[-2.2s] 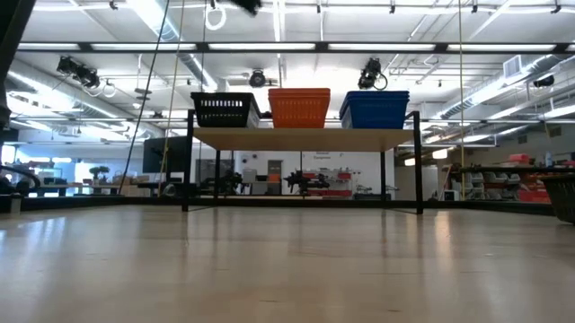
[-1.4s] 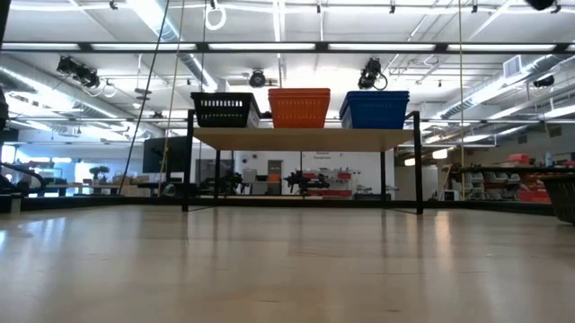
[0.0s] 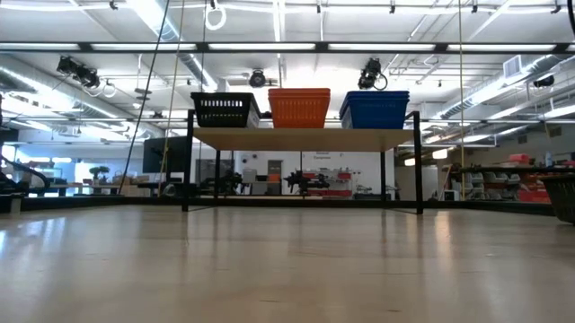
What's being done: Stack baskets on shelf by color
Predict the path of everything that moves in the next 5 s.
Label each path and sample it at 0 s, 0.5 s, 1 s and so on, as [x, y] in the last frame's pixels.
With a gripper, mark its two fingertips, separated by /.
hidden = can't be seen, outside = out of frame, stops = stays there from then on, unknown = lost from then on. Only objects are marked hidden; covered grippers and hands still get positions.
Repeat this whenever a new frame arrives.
black plastic basket: [568, 198] [569, 197] [495, 112] [393, 48] [282, 22] [245, 20] [243, 42] [241, 64] [239, 73] [233, 78] [231, 82]
robot's right gripper: outside outside outside [379, 1]/[379, 1] outside outside [215, 40]/[215, 40] [223, 62]/[224, 62] [223, 63]/[223, 64] [219, 60]/[223, 65] [219, 70]/[226, 76]

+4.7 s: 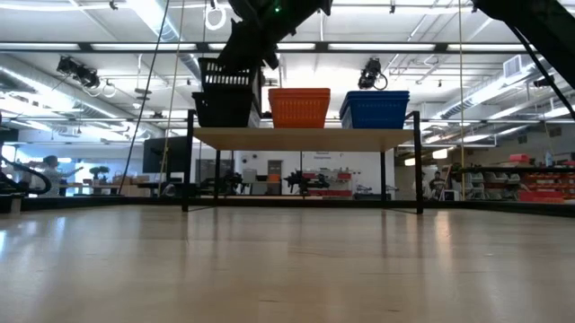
black plastic basket: [231, 81] [231, 83] [227, 107] stops
robot's left gripper: outside outside outside outside outside outside outside outside [151, 24]/[151, 24] [158, 37]/[157, 36] [160, 48]/[159, 45]
robot's right gripper: [218, 63]/[224, 70] [213, 61]/[218, 65] [217, 66]/[221, 69] [244, 3]/[248, 12] outside outside [399, 10]/[399, 10] [410, 31]/[410, 32] [418, 39]/[418, 40] [444, 22]/[444, 23] [452, 34]/[452, 35]

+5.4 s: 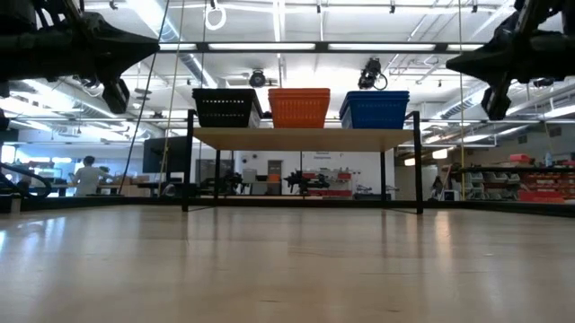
robot's right gripper: [445, 68]/[444, 69] [454, 84]/[454, 84] [441, 102]/[441, 102] [452, 105]/[452, 106] stops

